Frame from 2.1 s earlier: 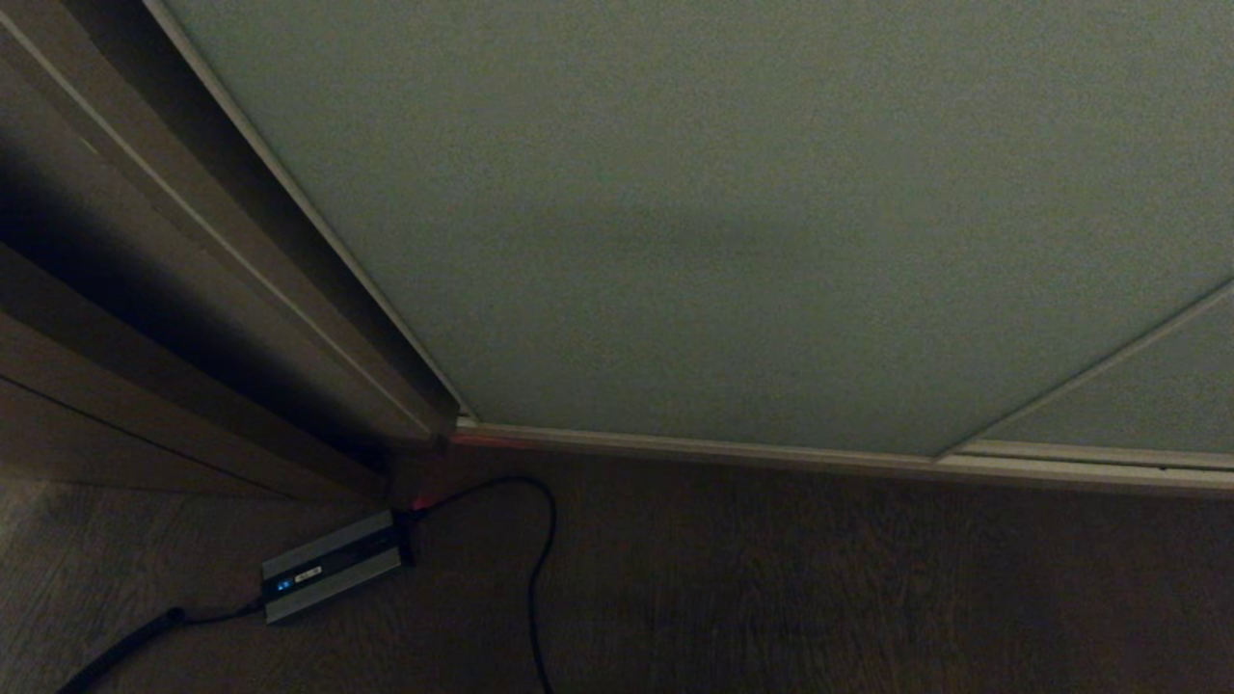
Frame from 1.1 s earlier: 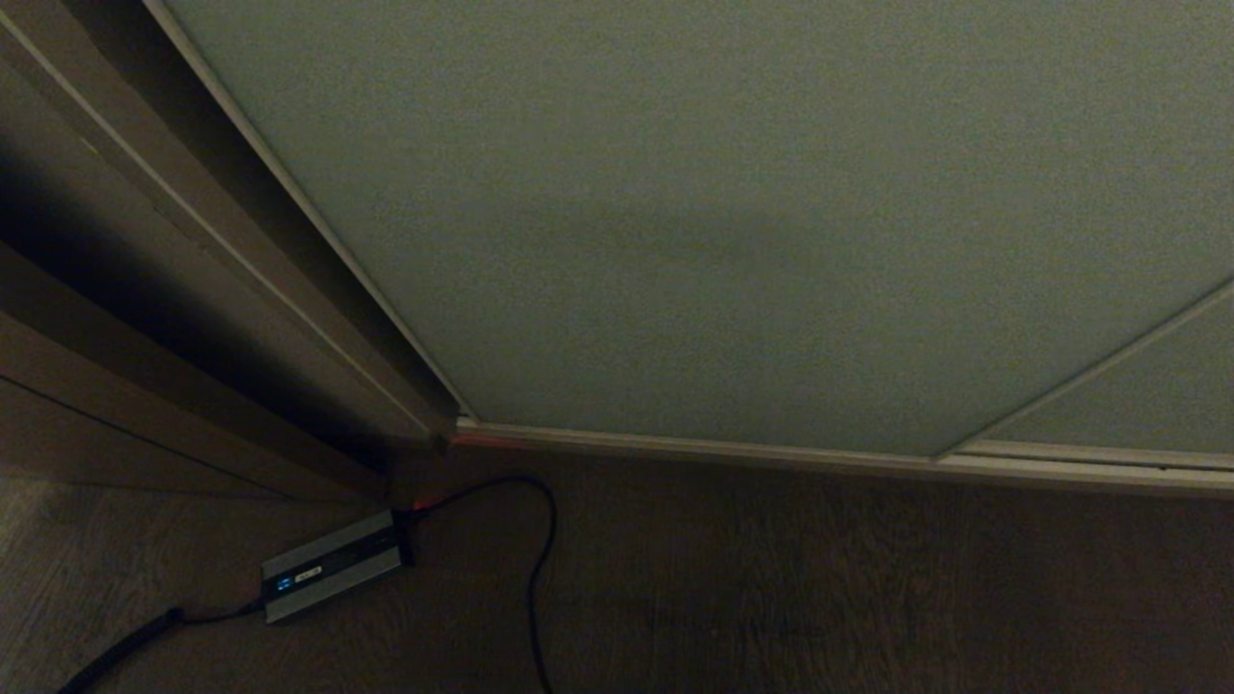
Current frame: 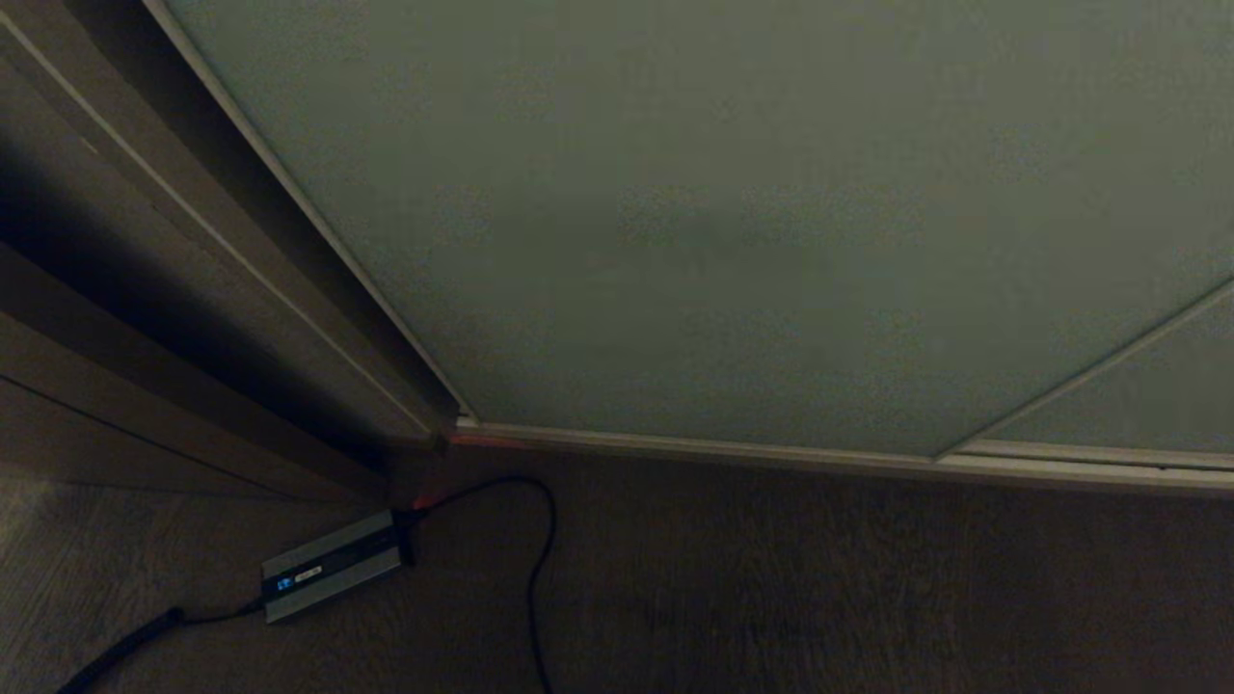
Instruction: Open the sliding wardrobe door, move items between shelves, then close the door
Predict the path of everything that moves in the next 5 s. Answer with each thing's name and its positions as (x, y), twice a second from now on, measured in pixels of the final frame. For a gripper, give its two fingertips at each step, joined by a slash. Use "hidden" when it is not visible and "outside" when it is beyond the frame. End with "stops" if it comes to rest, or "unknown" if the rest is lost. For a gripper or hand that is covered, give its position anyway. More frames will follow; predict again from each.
frosted sliding wardrobe door: (733, 200) (733, 200) (733, 200) (733, 200) (733, 200) (736, 201) (755, 204) (810, 211) (880, 221) (944, 232) (996, 245)

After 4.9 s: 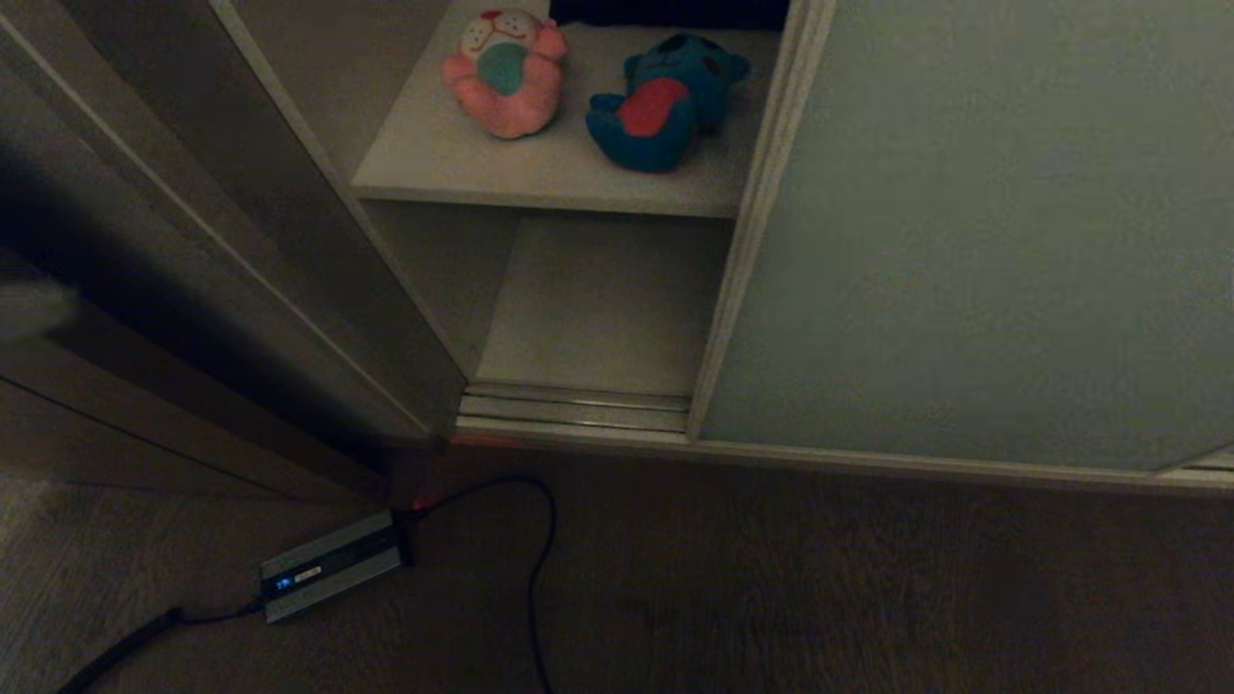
frosted sliding wardrobe door: (991, 243) (1030, 258) (1059, 276) (1073, 298) (1087, 321) (1101, 338) (1108, 343) (1111, 349) (1113, 351) (1113, 356) (1122, 440)
blue koala plush toy: (663, 102) (663, 102) (663, 102) (663, 102) (663, 102) (663, 102) (663, 102) (663, 102) (663, 102) (664, 106) (671, 160)
pink plush toy: (507, 71) (507, 71) (507, 71) (507, 71) (507, 71) (507, 71) (507, 71) (507, 71) (507, 71) (506, 74) (492, 121)
black robot gripper: (73, 295)/(69, 310) outside outside outside outside (73, 48)/(73, 65) (431, 85)/(428, 99) (556, 145)/(552, 157) (588, 125)/(584, 141) (591, 125)/(575, 152) (609, 154)/(584, 175)

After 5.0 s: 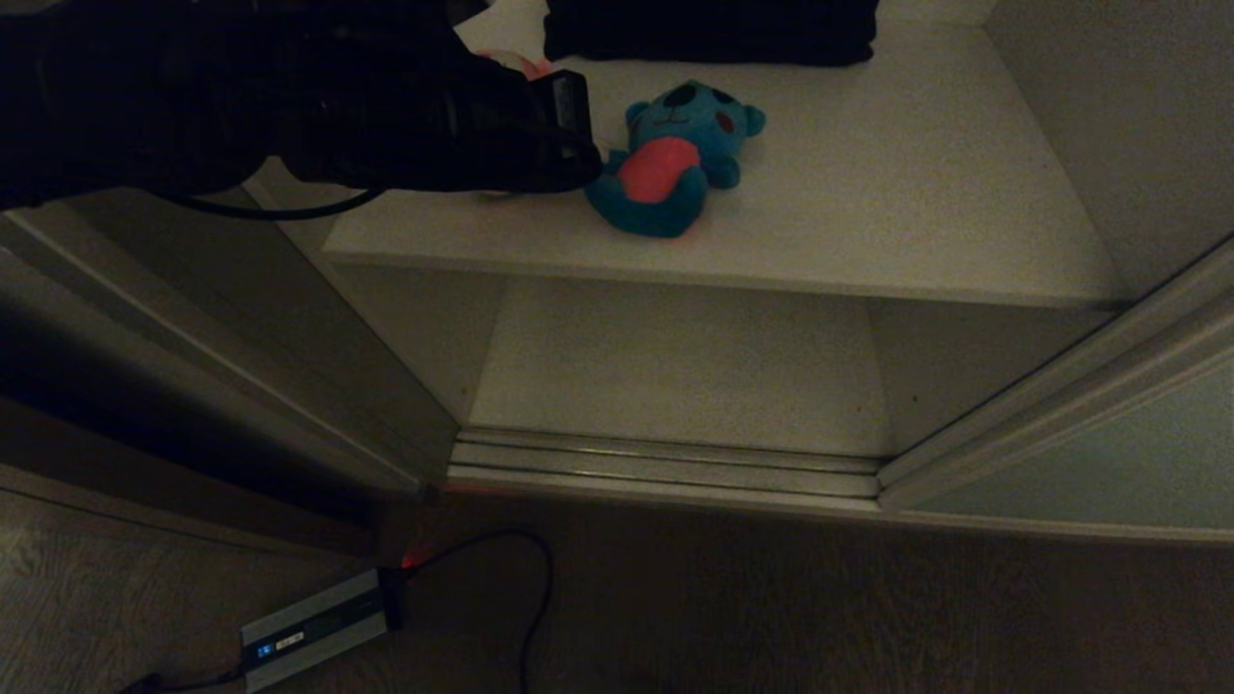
blue koala plush toy: (671, 160) (672, 162) (673, 163) (673, 164) (684, 164) (690, 155) (688, 148) (690, 148) (684, 140) (640, 81) (613, 53)
black robot gripper: (609, 154)/(584, 175) (625, 155)/(593, 181) (641, 156)/(602, 187) (658, 162)/(614, 196) (676, 180)/(630, 210) (691, 161)/(646, 199) (712, 155)/(662, 194) (706, 167)/(666, 196) (684, 163)/(664, 182) (641, 101)/(623, 122) (602, 62)/(584, 89)

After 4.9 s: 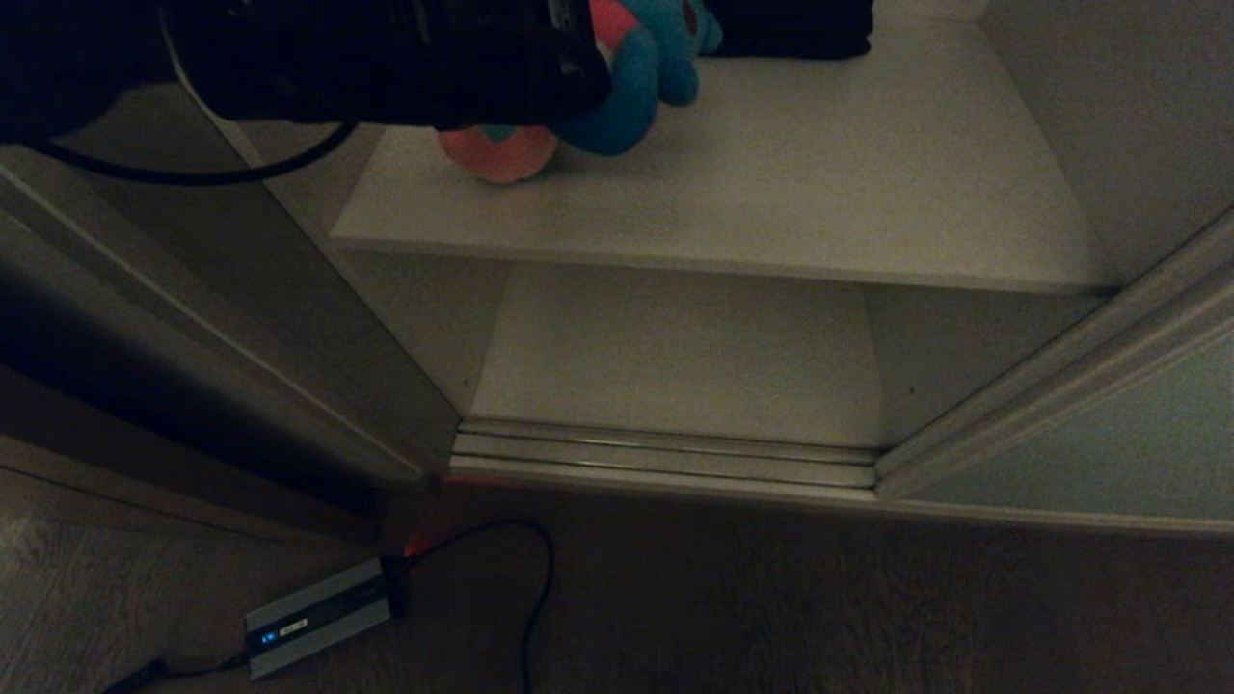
frosted sliding wardrobe door: (1120, 430) (1118, 389) (1115, 349) (1118, 350) (1124, 357) (1129, 340) (1132, 331) (1135, 323) stops
blue koala plush toy: (617, 46) (590, 94) (563, 142) (547, 240) (546, 293) (569, 316) (573, 278) (576, 236) (578, 193) (554, 156) (540, 110)
pink plush toy: (496, 114) (497, 84) (499, 54) (478, 4) hidden hidden hidden hidden hidden hidden hidden
black robot gripper: (605, 56)/(588, 83) (576, 104)/(560, 127) (548, 152)/(532, 171) (524, 256)/(510, 274) (522, 314)/(511, 330) (555, 334)/(542, 348) (566, 297)/(552, 310) (575, 255)/(562, 268) (584, 214)/(571, 226) (565, 185)/(550, 197) (559, 140)/(536, 156)

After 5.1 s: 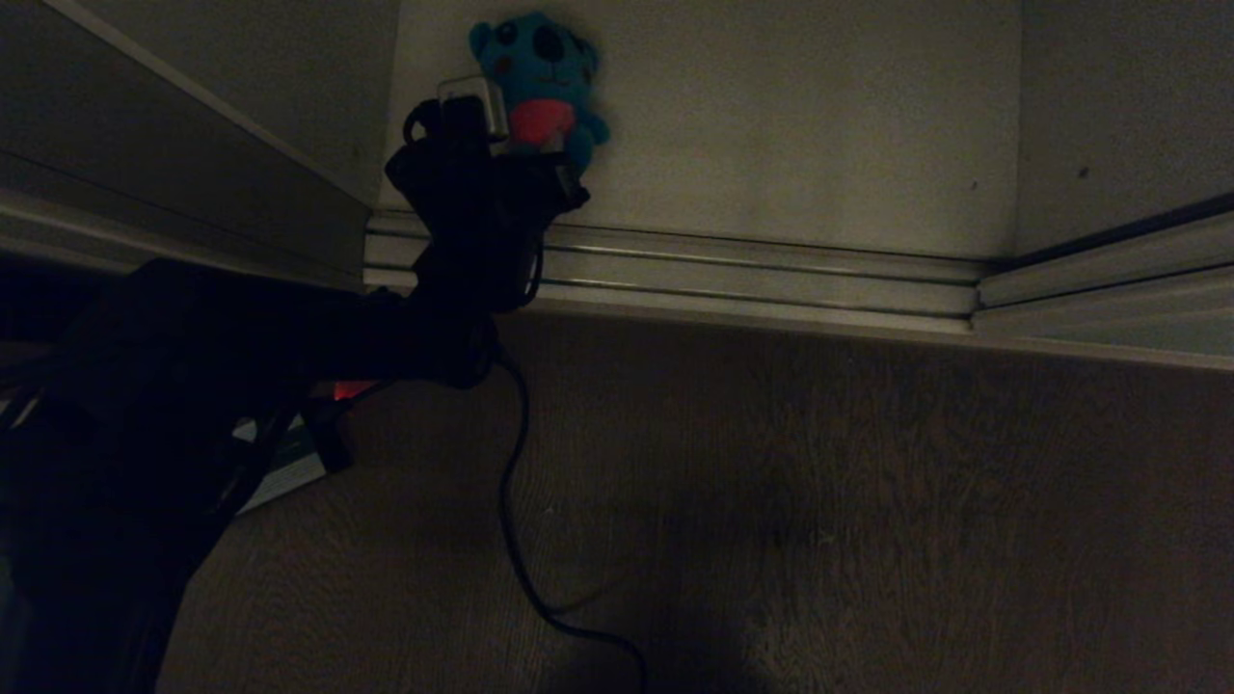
frosted sliding wardrobe door: (1138, 314) (1138, 314) (1138, 314) (1138, 314) (1138, 314) (1137, 317) (1134, 327) (1130, 338) (1125, 353) (1119, 353) (1114, 350)
blue koala plush toy: (538, 104) (543, 115) (530, 112) (517, 112) (512, 112) (514, 122) (524, 154) (534, 191) (546, 236) (555, 279) (561, 316)
pink plush toy: hidden hidden hidden hidden hidden hidden hidden hidden hidden (472, 0) (498, 50)
black robot gripper: (559, 133)/(534, 150) (574, 124)/(527, 156) (575, 132)/(515, 161) (555, 146)/(500, 177) (502, 176)/(459, 207) (435, 239)/(402, 266) (368, 349)/(341, 370) (323, 426)/(302, 443) (321, 438)/(304, 454) (308, 365)/(299, 381) (301, 362)/(294, 377)

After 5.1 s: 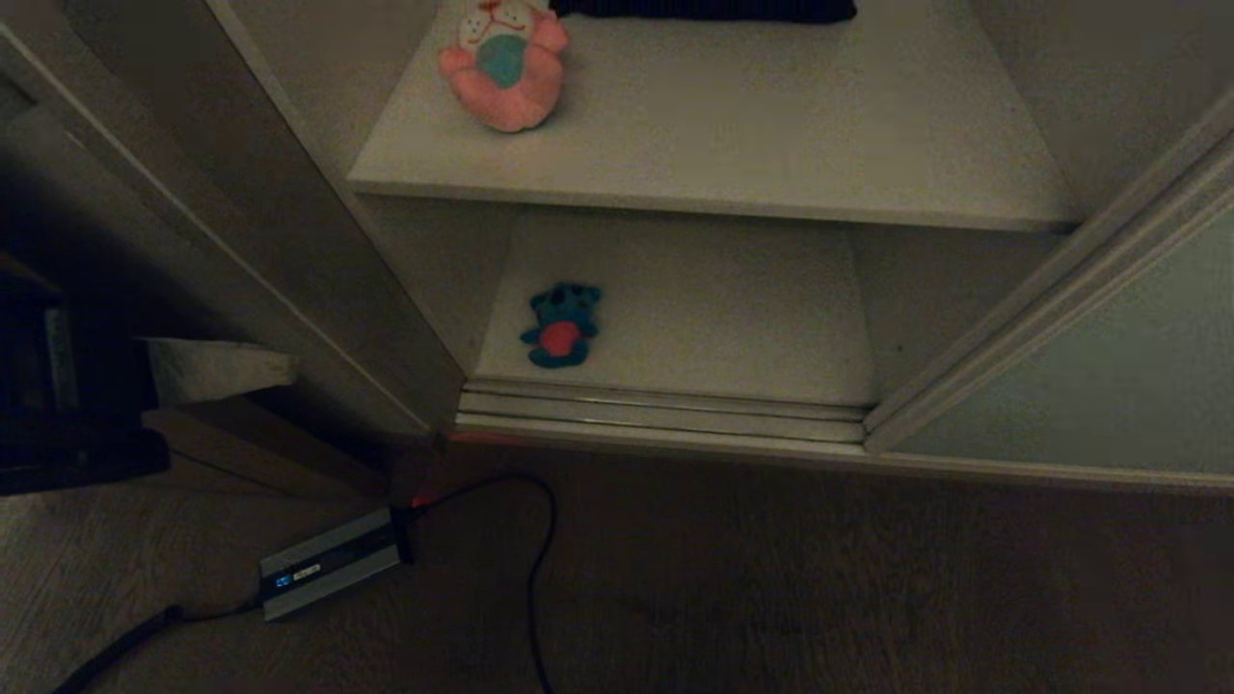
frosted sliding wardrobe door: (1113, 349) (1115, 378) (1120, 431) (1126, 490) stops
blue koala plush toy: (563, 326) (562, 345) (561, 373) (561, 401) stops
pink plush toy: (505, 64) (506, 93) (503, 129) (497, 162) (497, 162) (499, 161) (503, 155) (504, 145) (505, 139) (512, 86) (496, 81)
black robot gripper: (299, 362)/(293, 378) (298, 324)/(292, 339) (293, 281)/(287, 297) (318, 226)/(307, 248) (415, 169)/(389, 204) (502, 142)/(467, 186) (523, 153)/(490, 186) (520, 156)/(496, 177) (517, 143)/(494, 164) (506, 88)/(485, 113) (459, 83)/(449, 108)

